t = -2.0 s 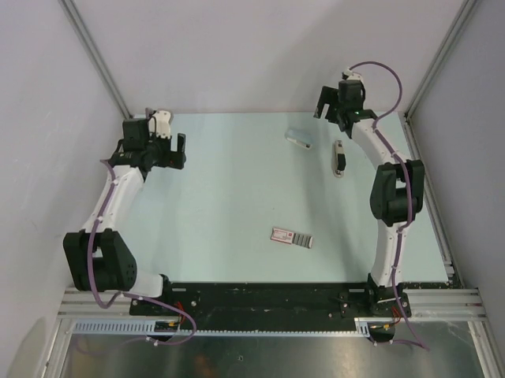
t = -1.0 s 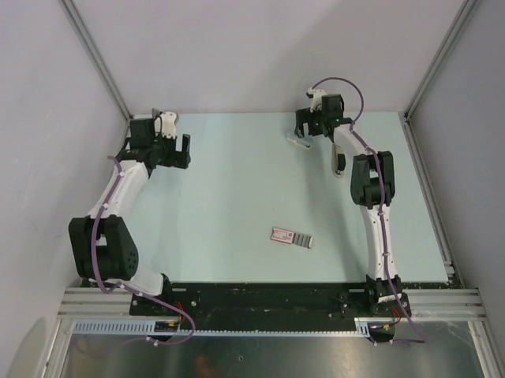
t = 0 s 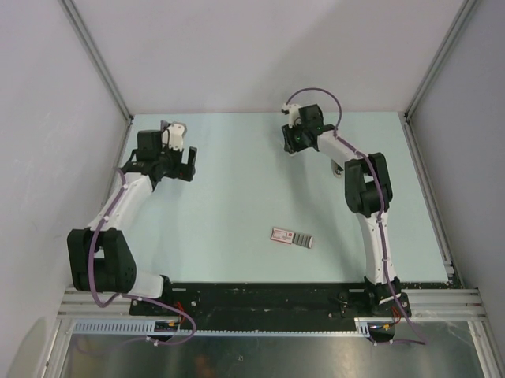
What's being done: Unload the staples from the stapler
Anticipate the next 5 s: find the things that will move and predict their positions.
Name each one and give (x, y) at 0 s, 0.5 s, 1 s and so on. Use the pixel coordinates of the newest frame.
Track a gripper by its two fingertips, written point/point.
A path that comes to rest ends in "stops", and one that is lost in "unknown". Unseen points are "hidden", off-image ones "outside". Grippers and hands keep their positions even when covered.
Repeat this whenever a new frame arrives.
light blue stapler: (293, 143) (258, 161) (228, 168) (216, 174) (216, 176) (216, 182) (219, 190) (219, 198) (221, 185) (223, 180) (219, 192)
short grey staple strip: hidden hidden hidden hidden hidden hidden hidden (202, 224) (195, 233) stops
robot's left gripper: (169, 164)/(194, 171) (185, 179)/(207, 188) (205, 193)/(222, 204) (205, 188)/(218, 197) (212, 191)/(213, 192) (203, 195)/(204, 196) (196, 196)/(197, 198) (194, 196)/(194, 197) (209, 199)/(212, 204) (216, 201)/(222, 211) (167, 158)/(188, 169)
robot's right gripper: (286, 150)/(292, 147) (245, 182)/(252, 179) (221, 179)/(228, 179) (213, 185)/(219, 187) (213, 188)/(218, 189) (217, 199)/(222, 199) (225, 210)/(230, 208) (230, 217)/(234, 214) (222, 200)/(227, 198) (225, 195)/(230, 193) (224, 207)/(230, 204)

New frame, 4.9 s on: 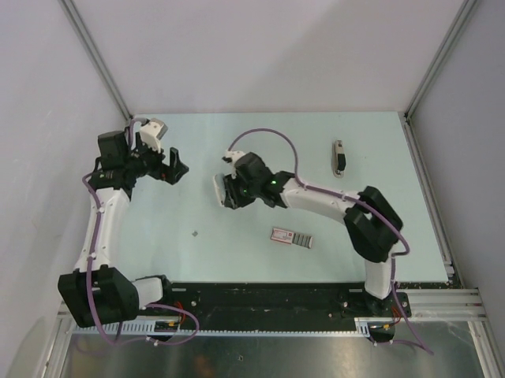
light blue stapler: (221, 190) (207, 211) (202, 210) stops
black and beige stapler: (339, 158) (339, 158) (339, 158) (339, 158) (339, 158) (339, 158) (339, 158) (327, 159) (279, 170) (253, 175) (245, 175)
robot's left gripper: (166, 157)/(188, 168) (158, 159)/(182, 166) (148, 162)/(173, 165) (149, 162)/(174, 165) (194, 165)/(217, 177) (195, 168)/(212, 176) (190, 164)/(213, 176) (193, 167)/(214, 178) (223, 185)/(240, 195) (235, 193)/(247, 203) (239, 197)/(247, 204)
robot's right gripper: (226, 205)/(233, 202) (216, 223)/(222, 218) (206, 219)/(213, 214) (204, 205)/(226, 192) (325, 123)/(349, 130) (335, 143)/(356, 148) (332, 160)/(348, 163) (331, 162)/(337, 164) (277, 175)/(283, 176) (250, 181)/(257, 182) (242, 182)/(248, 184)

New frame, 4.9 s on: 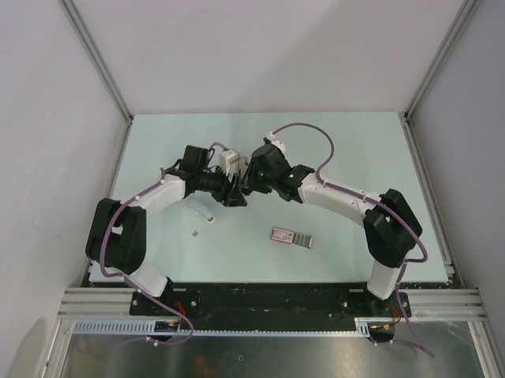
black and beige stapler: (245, 175) (243, 173) (242, 171) (244, 173) (255, 182) (260, 190) (260, 193) (270, 172) (278, 177) (289, 171) hidden
robot's left gripper: (239, 196)/(247, 204) (239, 200)/(245, 206) (234, 196)/(234, 196) (229, 194)/(229, 194) (225, 189)/(225, 189) (223, 183)/(223, 183) (223, 178)/(223, 178) (241, 178)/(241, 179) (255, 198)/(261, 210) (214, 164)/(224, 174) (203, 173)/(213, 182)
robot's right gripper: (242, 183)/(248, 184) (240, 181)/(247, 184) (239, 183)/(246, 185) (243, 187)/(249, 188) (260, 203)/(266, 202) (271, 215)/(277, 213) (278, 220)/(284, 218) (276, 194)/(282, 193) (275, 175)/(281, 175) (285, 160)/(291, 160) (292, 150)/(299, 149)

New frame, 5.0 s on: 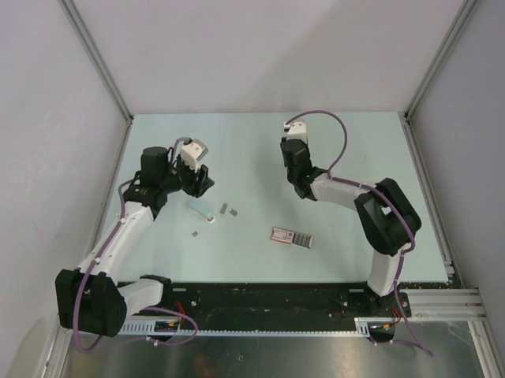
robot's left gripper: (203, 173)/(213, 182) (201, 175)/(212, 184) (200, 178)/(211, 187) (212, 194)/(224, 208) (203, 185)/(221, 197) (167, 176)/(190, 183) (163, 178)/(186, 183) stops
robot's right gripper: (292, 150)/(299, 149) (287, 160)/(294, 161) (285, 181)/(295, 182) (282, 174)/(303, 176) (285, 181)/(300, 179) (240, 203)/(249, 185) (229, 215)/(231, 195) (227, 215)/(227, 195) (223, 213)/(223, 194) (221, 208)/(222, 196) (223, 203)/(225, 194)

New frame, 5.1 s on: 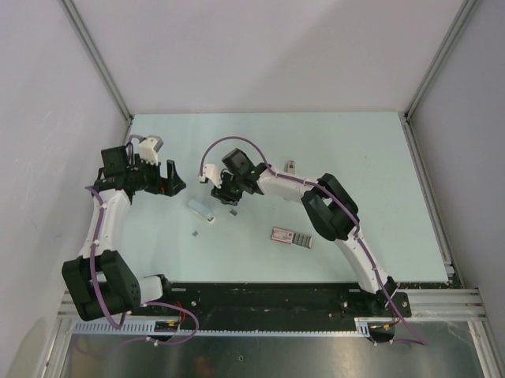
robot's left gripper: (163, 179)/(185, 184) (163, 178)/(185, 184) (165, 179)/(186, 186) (218, 188)/(234, 203) (261, 195)/(271, 216) (276, 205)/(284, 226) (282, 211)/(289, 233) (260, 194)/(272, 215) (235, 173)/(251, 192) (234, 178)/(250, 197) (234, 179)/(250, 197)
robot's right gripper: (224, 203)/(226, 193) (225, 201)/(225, 199) (234, 189)/(235, 188) (279, 187)/(281, 186) (324, 207)/(325, 207) (329, 215)/(330, 215) (328, 219)/(329, 219) (308, 228)/(309, 228) (294, 239)/(295, 239) (296, 239)/(298, 239) (299, 242)/(301, 241)

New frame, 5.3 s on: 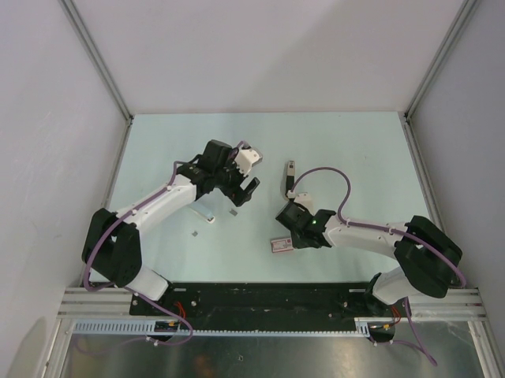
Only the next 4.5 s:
robot's right gripper: (299, 242)/(301, 242) (297, 242)/(298, 241) (297, 242)/(298, 242) (295, 242)/(298, 241) (295, 238)/(296, 238) (304, 252)/(304, 252) (302, 253)/(302, 253) (299, 250)/(299, 250) (297, 247)/(297, 247) (286, 232)/(292, 230)

